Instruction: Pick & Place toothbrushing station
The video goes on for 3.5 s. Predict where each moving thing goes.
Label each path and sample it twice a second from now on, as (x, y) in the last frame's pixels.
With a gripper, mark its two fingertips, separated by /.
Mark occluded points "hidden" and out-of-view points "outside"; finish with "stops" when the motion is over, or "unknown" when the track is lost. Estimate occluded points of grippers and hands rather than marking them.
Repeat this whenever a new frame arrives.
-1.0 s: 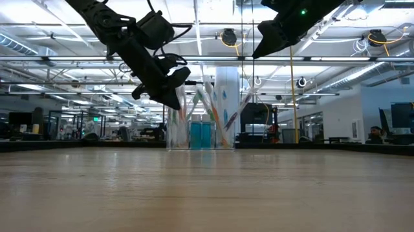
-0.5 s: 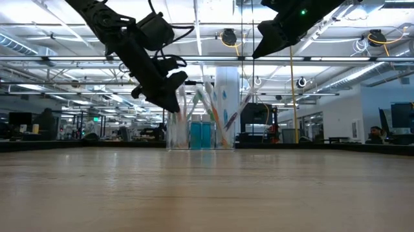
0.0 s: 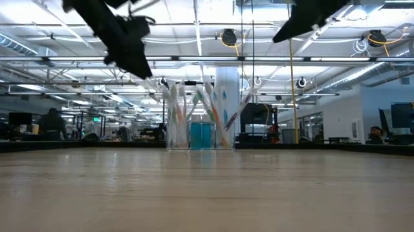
robot's left gripper: (148, 81)/(153, 79) (116, 43)/(117, 39) (111, 41)/(108, 37) (104, 48)/(101, 44) stops
robot's right gripper: (272, 40)/(273, 40) (308, 16)/(308, 16) (348, 14)/(348, 14) (383, 24)/(383, 24) (386, 28)/(386, 28) (392, 33)/(390, 33) stops

